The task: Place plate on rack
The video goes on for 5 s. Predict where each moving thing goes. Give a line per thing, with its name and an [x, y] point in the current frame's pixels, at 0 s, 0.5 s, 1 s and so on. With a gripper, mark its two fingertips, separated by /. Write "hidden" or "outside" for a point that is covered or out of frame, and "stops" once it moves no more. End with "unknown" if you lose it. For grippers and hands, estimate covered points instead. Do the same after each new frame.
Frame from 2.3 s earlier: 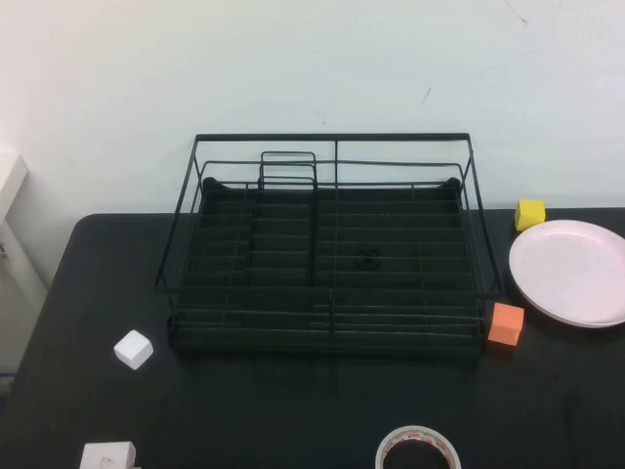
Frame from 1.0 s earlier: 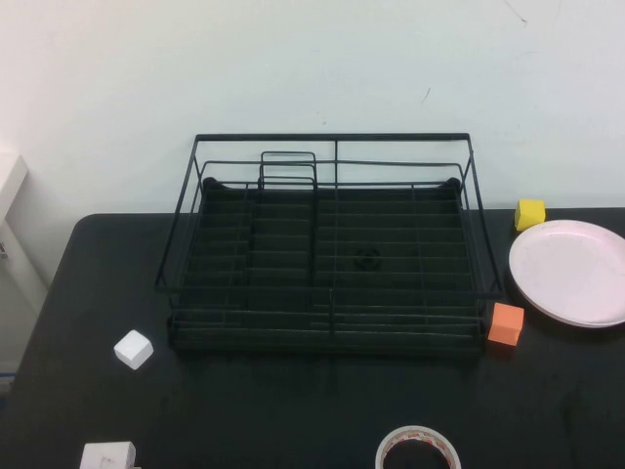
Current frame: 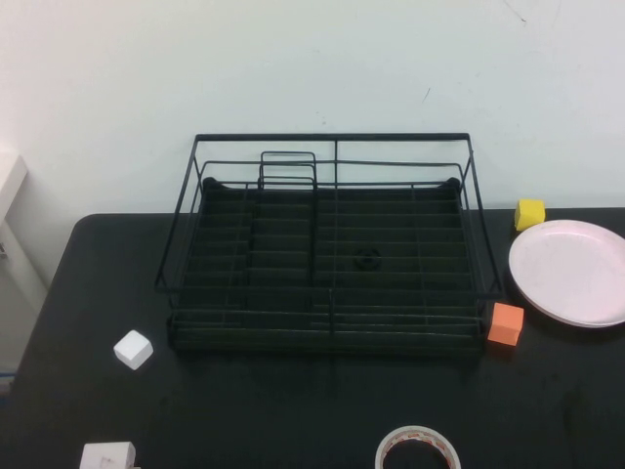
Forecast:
robot's left gripper: outside outside outside outside outside [70, 401]/[70, 401] [85, 407]/[85, 407] [91, 403]/[91, 403] [97, 398]/[97, 398] [97, 394]/[97, 394] [102, 396]/[102, 396]
robot's right gripper: outside outside outside outside outside [607, 356]/[607, 356] [603, 296]/[603, 296] [605, 293]/outside [608, 284]/outside [600, 297]/outside [610, 303]/[618, 306]

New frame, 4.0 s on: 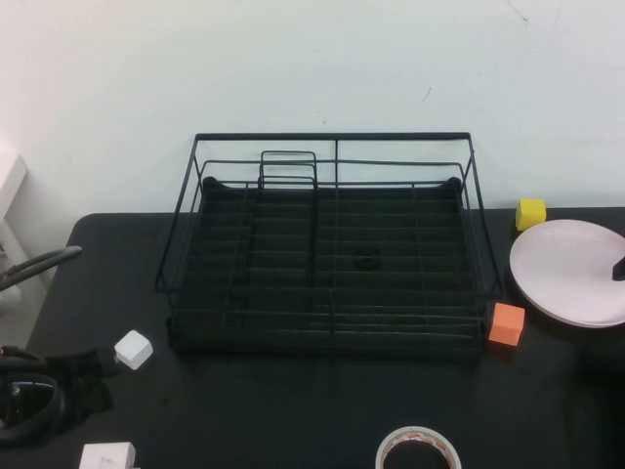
pale pink plate: [574, 273] [572, 275] [569, 278] [579, 262] [533, 225] [373, 272] [286, 290] [271, 250] [261, 198] [250, 146] [284, 164]
orange cube: [506, 324] [507, 330] [509, 335] stops
robot's left gripper: [97, 398]/[97, 398] [97, 394]/[97, 394] [102, 396]/[102, 396] [114, 385]/[114, 385] [141, 253]/[141, 253] [164, 288]/[192, 260] [184, 308]/[193, 306] [155, 270]/[162, 273] [129, 166]/[138, 176] [199, 105]/[203, 115] [251, 128]/[253, 136]
robot's right gripper: [608, 284]/outside [600, 297]/outside [610, 303]/[618, 306] outside outside [429, 211]/[430, 210] [371, 207]/[372, 206] [346, 205]/[362, 162] [568, 176]/[571, 146] outside outside

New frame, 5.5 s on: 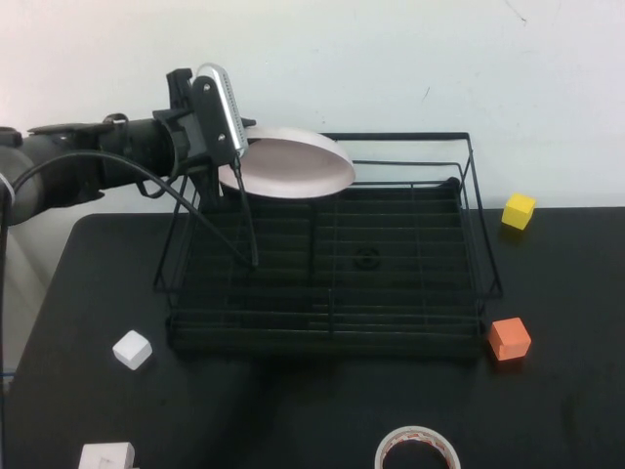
pale pink plate: [283, 162] [287, 177] [291, 191] [292, 197] stops
robot's left gripper: [255, 129]/[257, 136] [248, 142]/[258, 167] [223, 81]/[239, 105] outside outside outside outside outside outside outside outside

